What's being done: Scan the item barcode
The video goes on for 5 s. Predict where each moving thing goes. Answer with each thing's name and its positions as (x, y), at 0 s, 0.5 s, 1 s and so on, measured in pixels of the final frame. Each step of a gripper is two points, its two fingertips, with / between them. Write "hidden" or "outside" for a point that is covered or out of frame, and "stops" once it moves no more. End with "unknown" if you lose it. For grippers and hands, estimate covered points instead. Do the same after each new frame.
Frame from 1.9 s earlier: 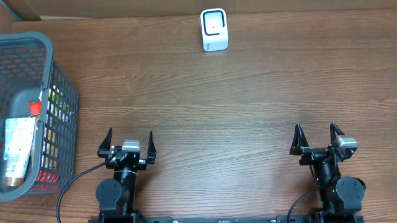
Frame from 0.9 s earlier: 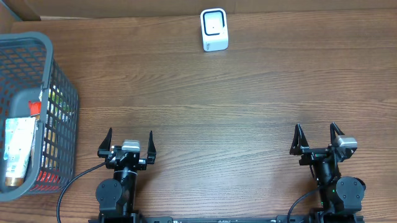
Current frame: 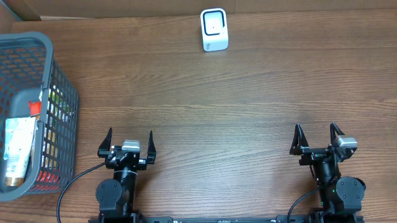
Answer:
robot's left gripper: (112, 130)/(146, 133) (112, 130)/(146, 133) (112, 130)/(146, 133) (113, 131)/(148, 132) (120, 129)/(153, 134) (115, 123)/(152, 130) (121, 99)/(156, 109) (127, 82)/(160, 89) (132, 75)/(164, 81) (132, 74)/(164, 80) (114, 74)/(149, 73)
robot's right gripper: (297, 125)/(331, 124) (297, 125)/(331, 124) (300, 122)/(335, 121) (297, 123)/(332, 119) (292, 125)/(326, 118) (299, 123)/(337, 114) (300, 114)/(341, 103) (302, 103)/(342, 93) (296, 93)/(333, 84) (288, 90)/(321, 85) (287, 90)/(319, 85)

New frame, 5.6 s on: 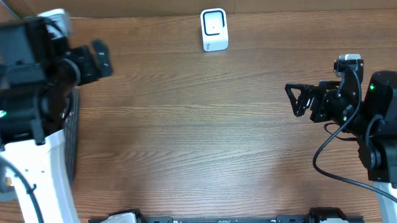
spaghetti pack with orange ends: hidden hidden (43, 145) (42, 145) (41, 145) (40, 144) (37, 129) (24, 92) (63, 128) stops
white tube with gold cap: (20, 151) (20, 151) (20, 151) hidden hidden hidden hidden (34, 154) stops
robot's left gripper: (64, 62)/(105, 50) outside/(3, 81) outside/(15, 100) (16, 154)/(33, 125) (35, 157)/(57, 137) (38, 153)/(48, 145) (41, 141)/(43, 139) outside (42, 28)/(42, 28) outside/(2, 60) (1, 131)/(22, 101)

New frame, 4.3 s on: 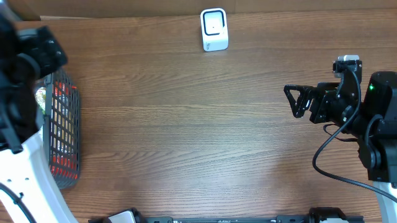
white tube with gold cap: (34, 154) (34, 154) (34, 154) (34, 154) (34, 153) (37, 151) (39, 149) (41, 148) stops
green and yellow pouch: (48, 104) (48, 104) (48, 104) (48, 104) (48, 103) (50, 102) (52, 101) (46, 101) (38, 101) (33, 102) (33, 102)
robot's left gripper: (4, 59)/(45, 37) outside (29, 141)/(50, 119) (39, 137)/(59, 120) (48, 129)/(60, 120) (51, 123)/(64, 115) (60, 117)/(65, 115) (64, 115)/(65, 115) (31, 121)/(31, 121) (26, 125)/(43, 109) (52, 128)/(74, 117)

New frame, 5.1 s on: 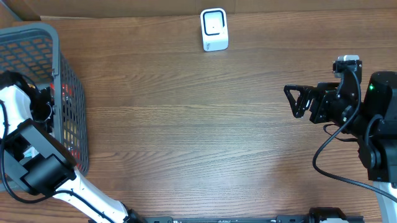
spaghetti pack with orange ends: (65, 126) (57, 120) (42, 108) (22, 76) (32, 39) (108, 25) (185, 70) (218, 113) (223, 120) stops
robot's left gripper: (53, 131)/(75, 120) (61, 125)/(63, 125) (54, 128)/(56, 127) (20, 77)/(23, 76) (26, 29)/(29, 28) (111, 14)/(113, 14) (186, 69)/(188, 69) (215, 113)/(225, 111) (207, 100)/(235, 92) (112, 61)/(150, 47) outside/(14, 87)

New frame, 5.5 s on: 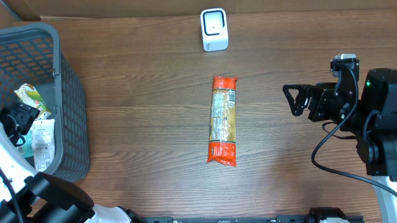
white tube with gold cap: (43, 147) (43, 147) (43, 147) (43, 146) (24, 54) (110, 35) (198, 81) (198, 115) stops
robot's left gripper: (16, 152)/(32, 120) (28, 156)/(54, 135) (48, 158)/(54, 153) (48, 148)/(48, 148) (24, 62)/(25, 61) (112, 36)/(113, 36) (196, 87)/(197, 87) (191, 118)/(212, 109) (180, 78)/(204, 72) (39, 69)/(63, 45) outside/(16, 59)

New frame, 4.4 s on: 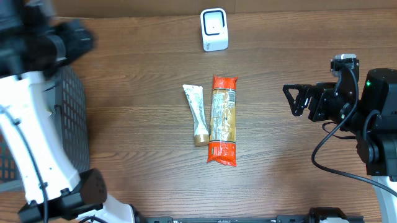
green and yellow pouch: (33, 103) (33, 103) (33, 103) (33, 103) (32, 103) (22, 101) hidden hidden hidden hidden (9, 38)
light blue wipes packet: hidden (27, 138) (27, 138) (27, 138) (27, 138) (27, 138) hidden hidden (15, 115) (52, 131) (50, 134)
robot's left gripper: (63, 59)/(88, 39) outside/(16, 57) (10, 101)/(37, 82) (19, 121)/(44, 103) (36, 113)/(37, 113) (25, 108)/(26, 108) outside outside outside outside (17, 39)/(17, 39)

